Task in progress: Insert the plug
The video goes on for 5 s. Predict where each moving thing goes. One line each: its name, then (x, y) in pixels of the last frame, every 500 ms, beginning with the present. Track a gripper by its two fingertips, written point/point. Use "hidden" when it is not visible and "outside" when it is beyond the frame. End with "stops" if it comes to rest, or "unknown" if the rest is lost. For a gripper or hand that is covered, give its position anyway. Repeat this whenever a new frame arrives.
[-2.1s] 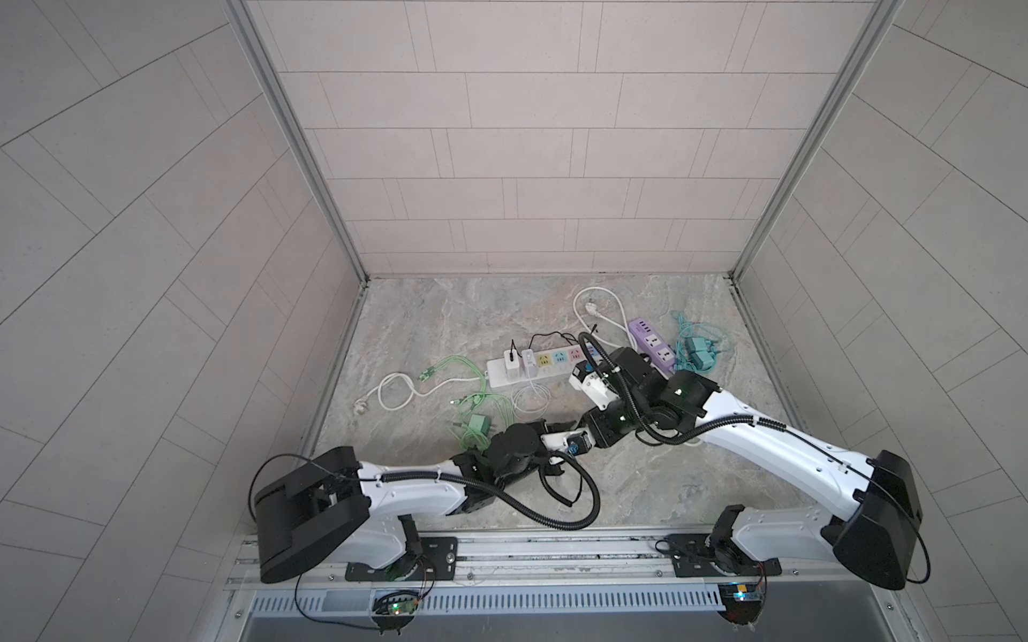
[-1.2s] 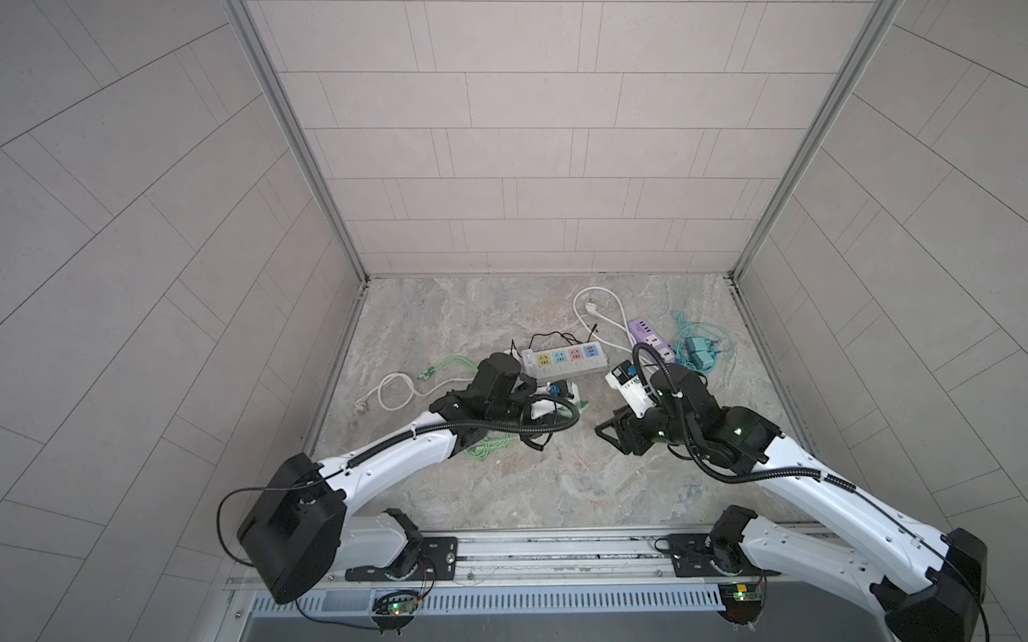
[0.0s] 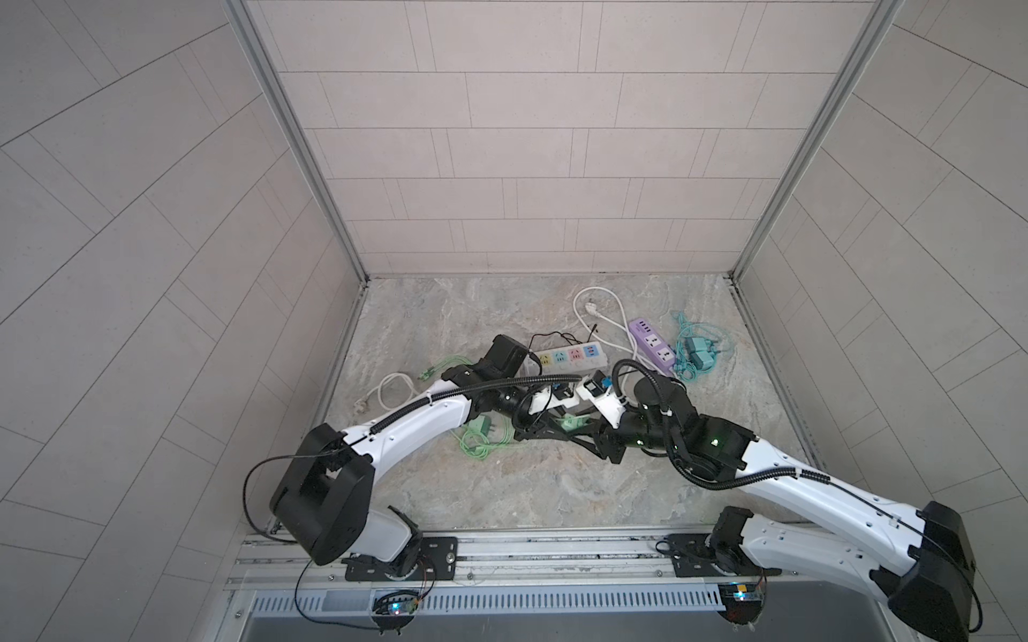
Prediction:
green charger plug: (572, 422) (571, 421) (571, 409) (568, 379) (561, 348) (563, 333) (564, 332) (565, 337) (562, 345) (561, 356) (562, 361)
left gripper: (569, 414)/(572, 437) (570, 409)/(571, 437) (563, 395)/(568, 429) (534, 381)/(541, 415) (503, 381)/(498, 409) (512, 382)/(506, 410) (515, 368)/(511, 397) (512, 356)/(512, 382) (510, 348)/(510, 374) (488, 355)/(495, 384) (485, 361)/(493, 390)
right gripper: (569, 416)/(565, 433) (569, 414)/(565, 429) (573, 403)/(567, 417) (572, 374)/(564, 387) (566, 342)/(559, 353) (567, 327)/(561, 338) (569, 325)/(564, 336) (570, 330)/(563, 341) (567, 339)/(560, 350) (567, 350)/(559, 360) (569, 353)/(561, 364)

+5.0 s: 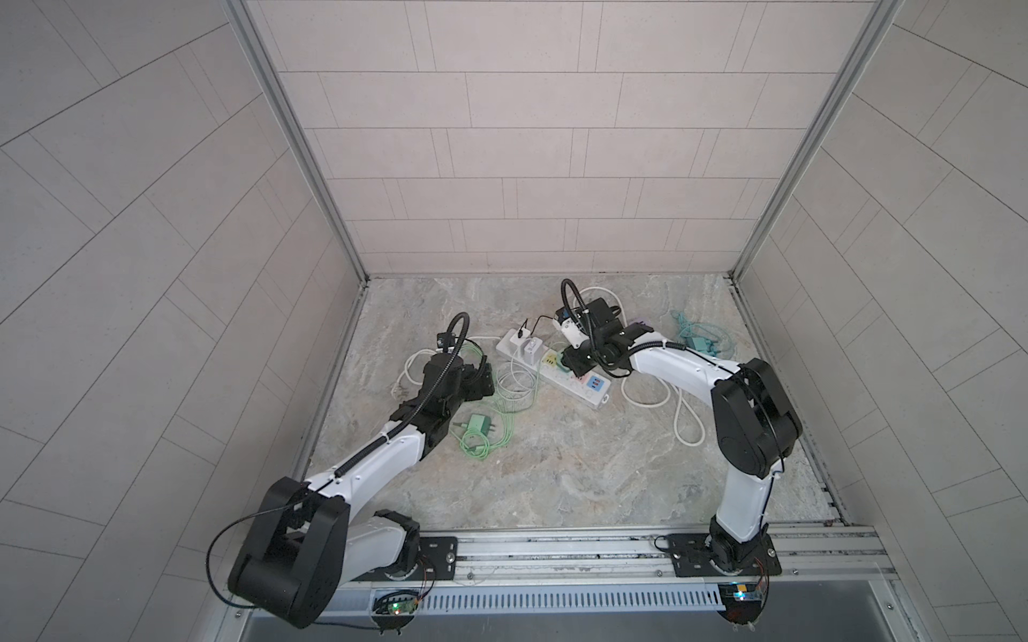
left gripper: (485, 361)/(493, 390) (487, 361)/(493, 392) (488, 363)/(496, 394) (496, 361)/(502, 391) (509, 345)/(512, 372) (516, 334)/(516, 356) (512, 334)/(512, 359) (489, 346)/(495, 377) (473, 386)/(484, 413) (478, 408)/(488, 433) (493, 421)/(496, 449)
right gripper: (569, 353)/(561, 364) (569, 355)/(562, 366) (573, 356)/(566, 368) (575, 356)/(568, 369) (573, 356)/(567, 369) (572, 356)/(565, 369) (571, 356)/(565, 369) (570, 357)/(563, 370) (574, 361)/(566, 374) (580, 363)/(571, 378) (588, 379)/(581, 392)

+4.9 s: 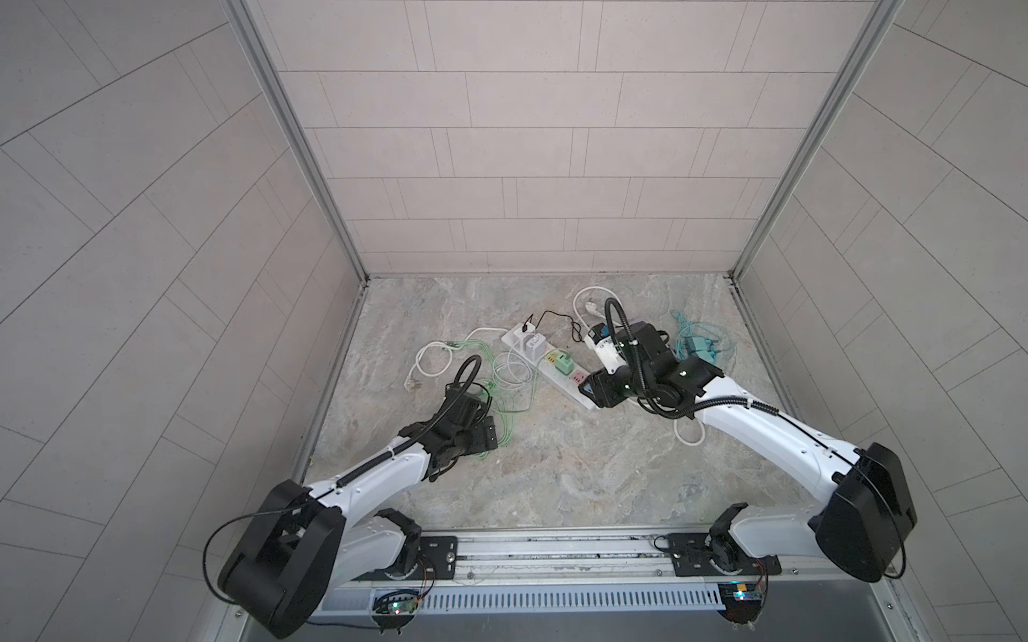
left gripper: (490, 417)/(495, 446) (506, 435)/(503, 462) (464, 430)/(467, 457) (519, 416)/(520, 445) (518, 415)/(517, 437) (510, 420)/(506, 438) (524, 414)/(512, 433) (527, 412)/(514, 432) (522, 410)/(508, 433) (513, 412)/(501, 439) (481, 416)/(491, 427)
right gripper: (588, 377)/(580, 390) (589, 387)/(583, 400) (581, 401)/(573, 412) (586, 403)/(577, 414) (589, 403)/(580, 413) (589, 403)/(581, 412) (589, 403)/(581, 412) (589, 403)/(581, 412) (588, 404)/(580, 414) (584, 406)/(576, 417) (550, 416)/(545, 426)

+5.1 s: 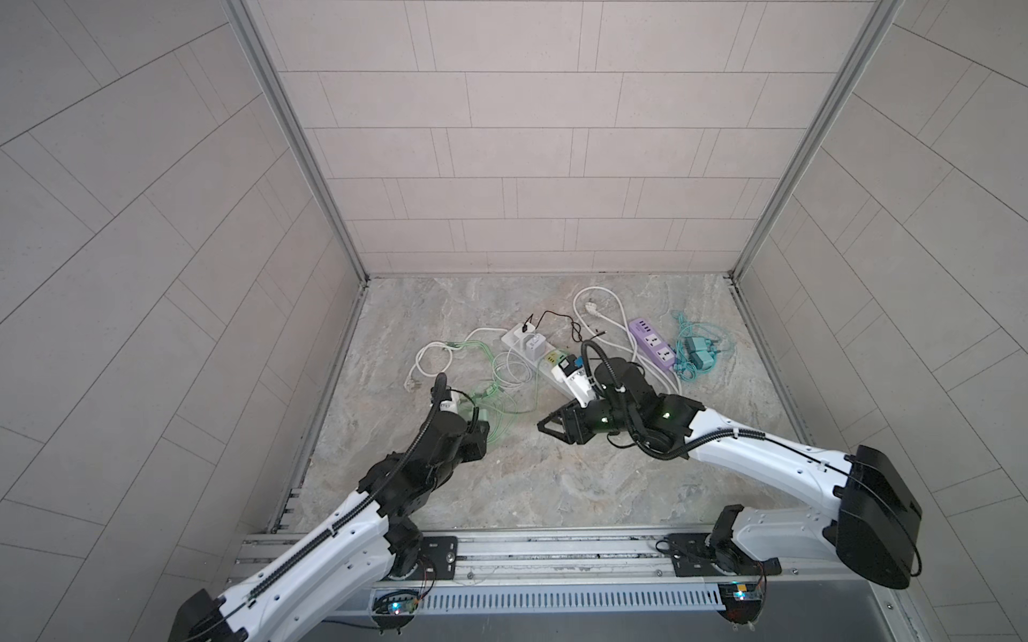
green charger plug: (480, 417) (493, 417) (495, 416) (495, 416) (509, 409) (544, 391) (573, 376) (578, 372) stops
left gripper: (474, 417)/(488, 424) (485, 419)/(501, 427) (487, 419)/(503, 425) (487, 419)/(503, 425) (487, 419)/(506, 426) (487, 421)/(513, 426) (494, 421)/(523, 428) (525, 414)/(542, 428) (535, 406)/(553, 420) stops
right gripper: (541, 419)/(538, 429) (504, 398)/(504, 408) (500, 400)/(501, 409) (494, 405)/(496, 416) (506, 402)/(507, 414) (544, 385)/(540, 396) (575, 370)/(568, 381) (581, 367)/(573, 378) stops

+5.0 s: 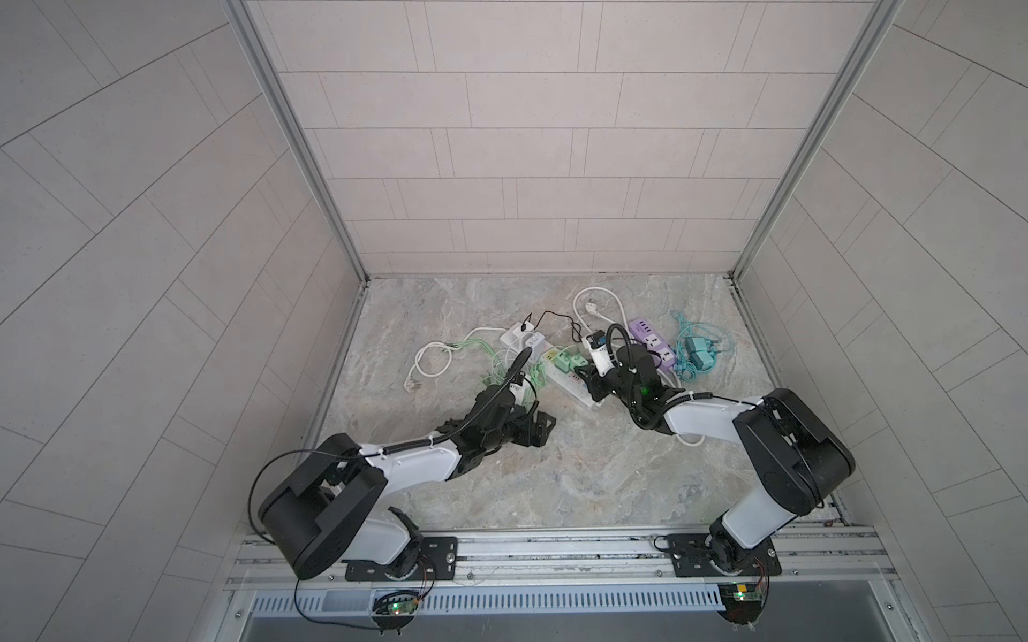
white power strip: (551, 368) (551, 368) (550, 368) (547, 368) (543, 369) (543, 369) (542, 369) (542, 369) (535, 365) (516, 358) (501, 361)
green charger plug: (562, 361) (562, 361) (562, 361) (560, 361) (555, 363) (556, 363) (555, 363) (554, 363) (547, 357) (528, 350) (508, 358)
green charger plug: (575, 368) (573, 368) (573, 368) (569, 369) (563, 372) (565, 372) (565, 371) (564, 372) (556, 367) (537, 360) (516, 369)
left gripper: (538, 404)/(556, 419) (538, 404)/(556, 419) (535, 403)/(553, 418) (525, 400)/(543, 414) (517, 398)/(535, 411) (519, 400)/(539, 414) (520, 398)/(540, 412) (519, 394)/(540, 407) (512, 391)/(532, 402) (490, 387)/(506, 393) (455, 387)/(472, 390)
right gripper: (581, 363)/(573, 372) (580, 363)/(572, 372) (579, 363)/(571, 373) (575, 366)/(565, 376) (570, 369)/(561, 380) (572, 369)/(563, 379) (572, 368)/(563, 378) (572, 370)/(564, 381) (563, 365)/(554, 377) (543, 358)/(535, 369) (524, 372)/(514, 385)

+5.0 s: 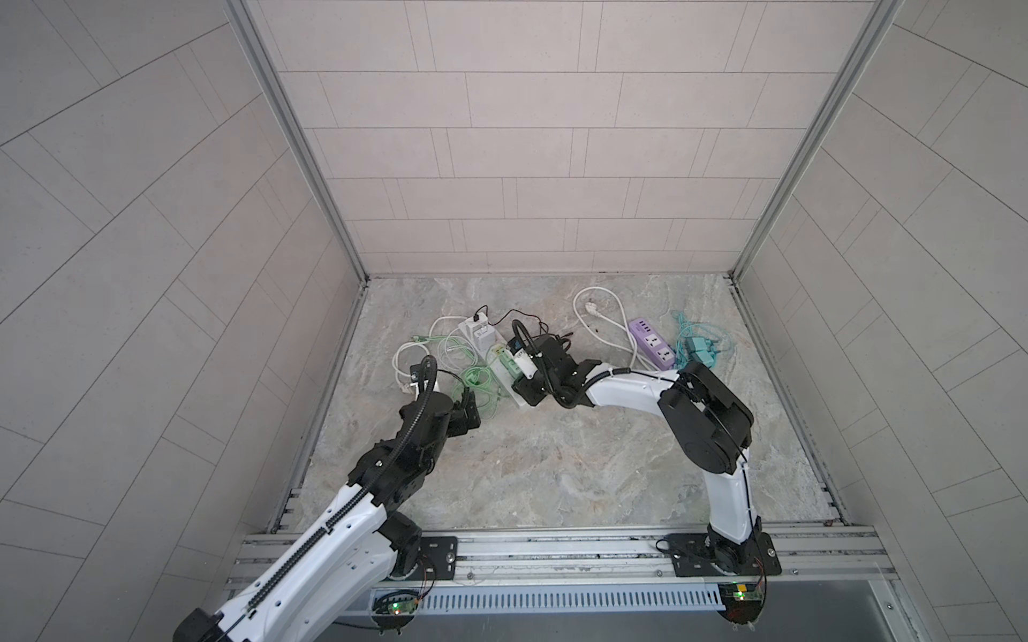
purple power strip: (652, 345) (652, 345) (652, 345) (649, 348) (624, 368) (622, 381) stops
left gripper: (455, 387)/(472, 390) (455, 388)/(472, 393) (455, 393)/(471, 400) (464, 394)/(481, 404) (490, 384)/(508, 397) (517, 381)/(534, 397) (532, 389)/(549, 406) (538, 400)/(556, 417) stops
right gripper: (524, 372)/(514, 385) (567, 353)/(561, 363) (648, 314)/(639, 331) (648, 312)/(636, 329) (626, 341)/(614, 356) (640, 348)/(630, 365) (674, 346)/(667, 363) (703, 344)/(696, 358) (698, 335)/(692, 349) stops

